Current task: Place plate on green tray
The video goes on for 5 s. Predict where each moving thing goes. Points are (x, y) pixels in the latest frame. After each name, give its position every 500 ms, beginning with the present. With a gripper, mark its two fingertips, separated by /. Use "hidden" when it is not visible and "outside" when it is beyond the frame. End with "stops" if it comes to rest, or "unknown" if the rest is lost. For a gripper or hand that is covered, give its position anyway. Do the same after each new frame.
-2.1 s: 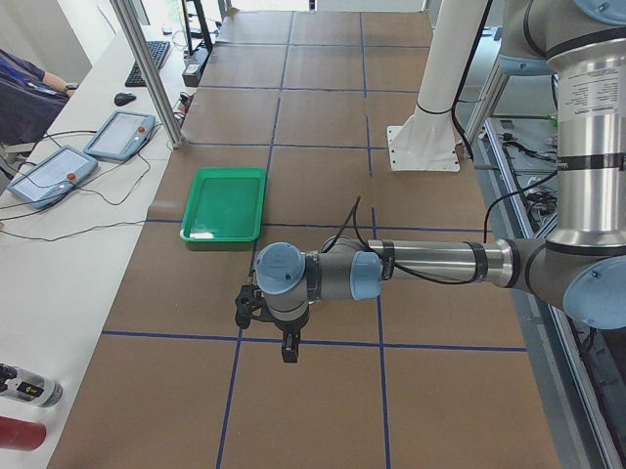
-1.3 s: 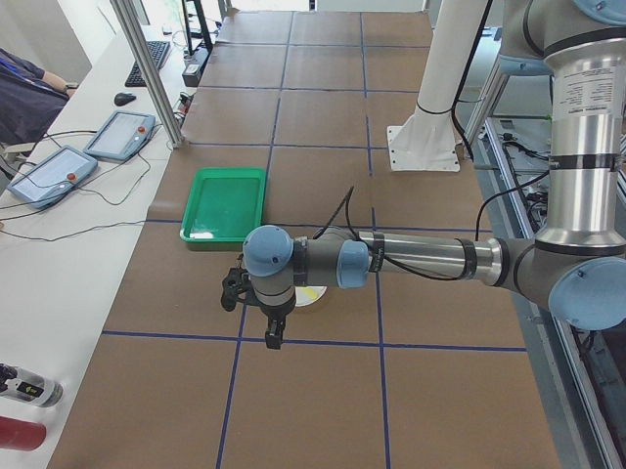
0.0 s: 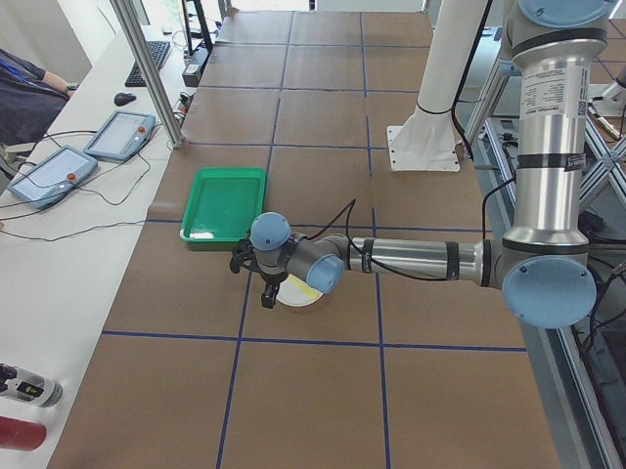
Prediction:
white plate with yellow utensil: (300, 281) (300, 281) (301, 278) (302, 274) (303, 270) (296, 248) (276, 231) (248, 217) (227, 206) (226, 204) (224, 201)
black robot gripper: (267, 307)/(270, 301) (278, 324)/(281, 317) (282, 321)/(285, 315) (284, 314)/(287, 309) (286, 308)/(290, 303) (279, 289)/(283, 284) (261, 269)/(265, 264) (235, 248)/(240, 244) (218, 232)/(223, 229) (221, 229)/(226, 225) (224, 225)/(229, 221)

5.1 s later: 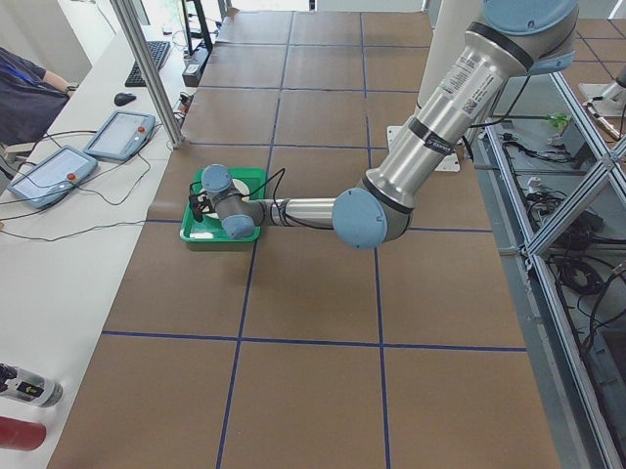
black robot gripper: (225, 224)/(230, 220) (225, 221)/(229, 216) (225, 218)/(228, 213) (224, 219)/(226, 213) (218, 239)/(222, 234) (213, 259)/(218, 254) (235, 329)/(241, 323) (252, 343)/(257, 337) (270, 358)/(274, 351) (273, 361)/(277, 354) (275, 363)/(279, 357)

